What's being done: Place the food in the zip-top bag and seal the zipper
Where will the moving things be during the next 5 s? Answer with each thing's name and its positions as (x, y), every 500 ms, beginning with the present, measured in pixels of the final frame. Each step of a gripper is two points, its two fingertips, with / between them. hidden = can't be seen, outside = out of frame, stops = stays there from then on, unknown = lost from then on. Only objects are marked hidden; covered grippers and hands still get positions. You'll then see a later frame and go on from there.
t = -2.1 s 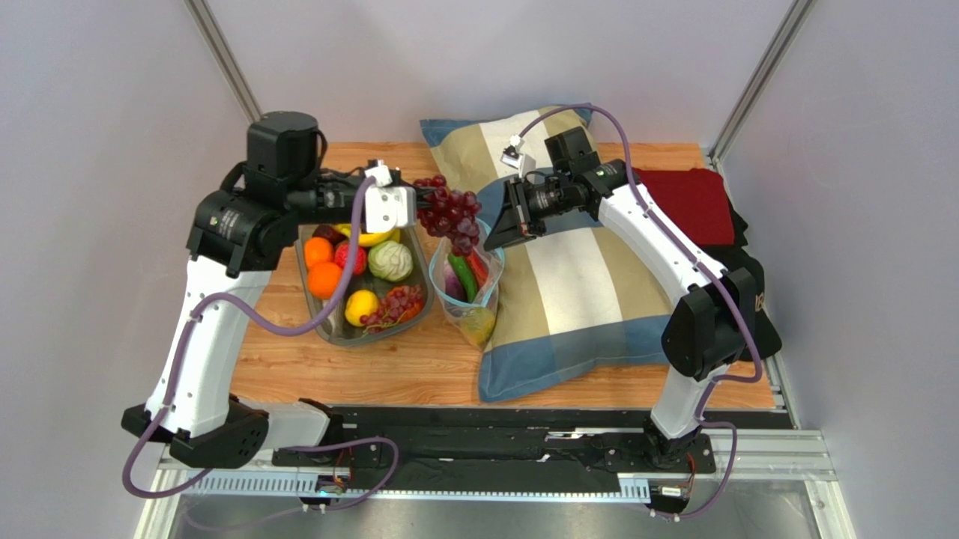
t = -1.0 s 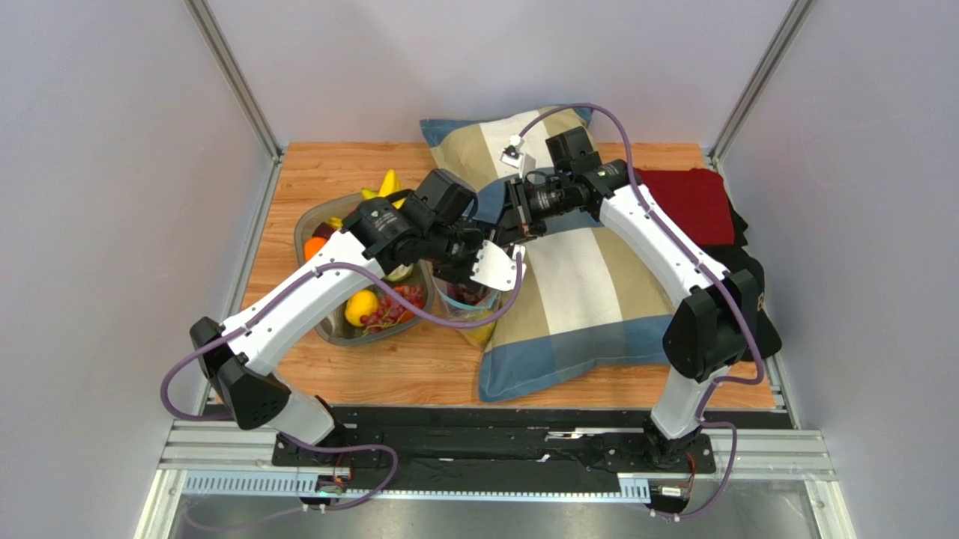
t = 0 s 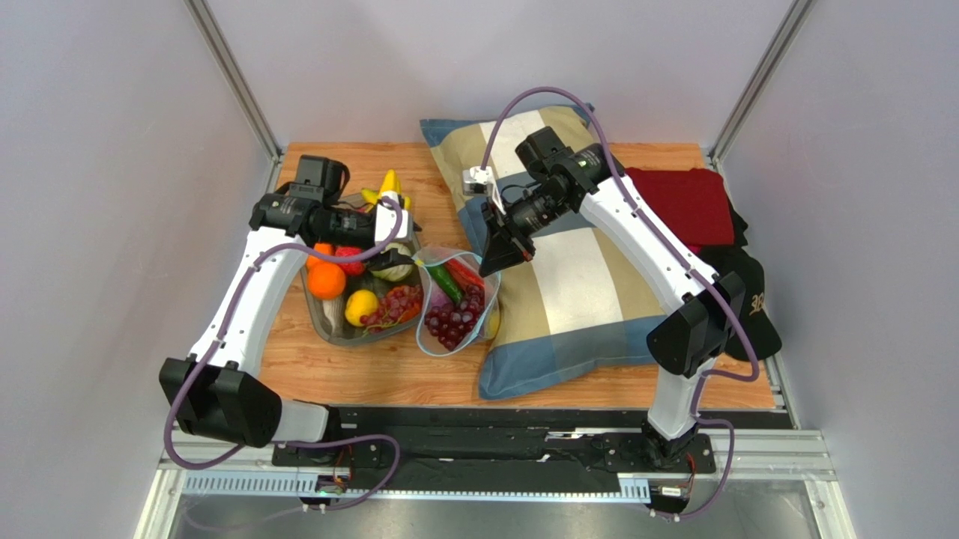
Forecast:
bunch of dark red grapes: (454, 317) (455, 321) (464, 324) (468, 326) (468, 328) (469, 326) (477, 318) (483, 312) (485, 319) (496, 324) (499, 325)
clear zip-top bag with blue zipper: (457, 301) (457, 304) (461, 307) (463, 310) (465, 312) (465, 313) (467, 308) (470, 304) (474, 310) stops
robot's left gripper: (422, 233)/(420, 262) (429, 275)/(429, 275) (429, 265)/(429, 265) (434, 261)/(434, 261) (436, 262)/(436, 262) (437, 263)/(437, 263) (438, 257)/(438, 257) (441, 250)/(441, 250) (436, 232)/(439, 260) (447, 236)/(448, 265) (457, 266)/(457, 266)
robot's right gripper: (482, 272)/(482, 272) (482, 273)/(482, 271) (482, 268)/(487, 228) (441, 262)/(446, 233) (433, 254)/(437, 236) (427, 260)/(430, 248) (433, 253)/(434, 252) (446, 248)/(446, 248) (455, 261)/(455, 260) stops

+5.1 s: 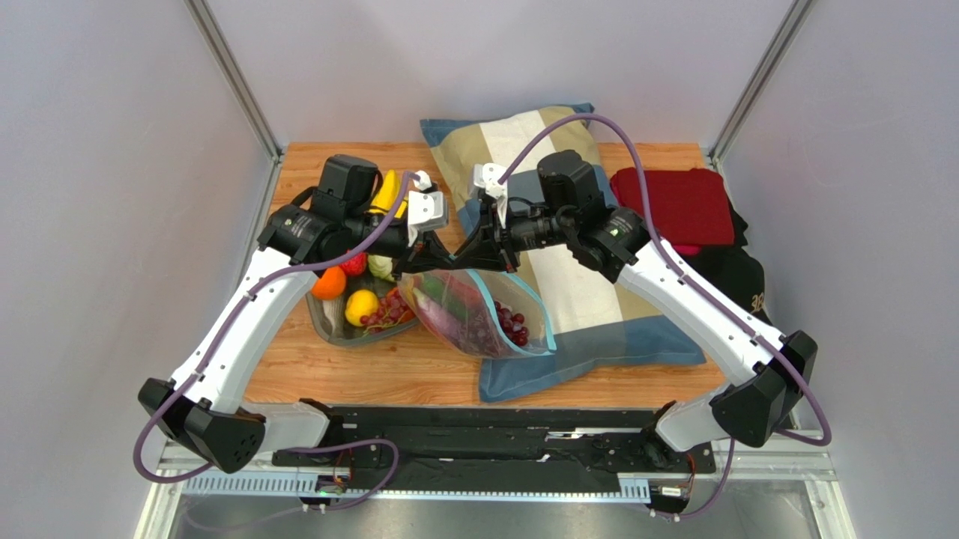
robot's left gripper: (456, 265)/(456, 265) (453, 252)/(453, 252) (444, 229)/(448, 263) (466, 246)/(464, 277) (468, 266)/(468, 266) (469, 264)/(469, 264) (469, 264)/(469, 264) (470, 263)/(470, 263) (470, 259)/(470, 268) (474, 257)/(474, 257) (458, 226)/(458, 226)
robot's right gripper: (455, 261)/(455, 260) (466, 262)/(466, 261) (478, 267)/(478, 267) (468, 267)/(468, 267) (469, 272)/(473, 252) (471, 272)/(478, 245) (474, 273)/(480, 251) (473, 267)/(479, 249) (476, 258)/(476, 258) (475, 261)/(475, 260) (479, 270)/(479, 269)

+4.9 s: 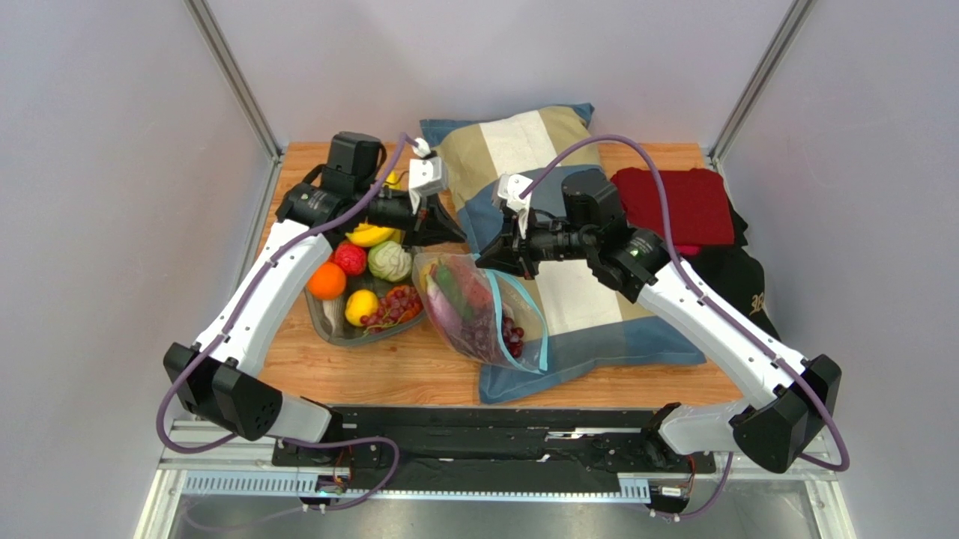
bunch of dark red grapes: (496, 334) (492, 340) (494, 340) (498, 331) (496, 316) (485, 297) (487, 282) (493, 280) (497, 315) (478, 316) (466, 309)
clear zip-top bag with blue zipper: (479, 311) (479, 317) (480, 322) (480, 318) (477, 305) (466, 285) (457, 271) (454, 272) (457, 328) (446, 339) (439, 333)
robot's left gripper: (467, 238)/(467, 238) (462, 237)/(460, 261) (480, 261)/(473, 290) (473, 281)/(473, 281) (470, 263)/(470, 263) (459, 241)/(459, 241) (443, 220)/(443, 220) (439, 218)/(439, 218) (419, 299)/(419, 299) (404, 303)/(404, 303) (383, 278)/(399, 294)
robot's right gripper: (476, 262)/(476, 262) (479, 273)/(479, 273) (471, 275)/(471, 275) (469, 270)/(469, 269) (474, 268)/(474, 267) (487, 268)/(487, 267) (525, 288)/(525, 288) (547, 293)/(547, 293) (549, 295)/(549, 294) (511, 279)/(511, 278) (499, 274)/(500, 270)

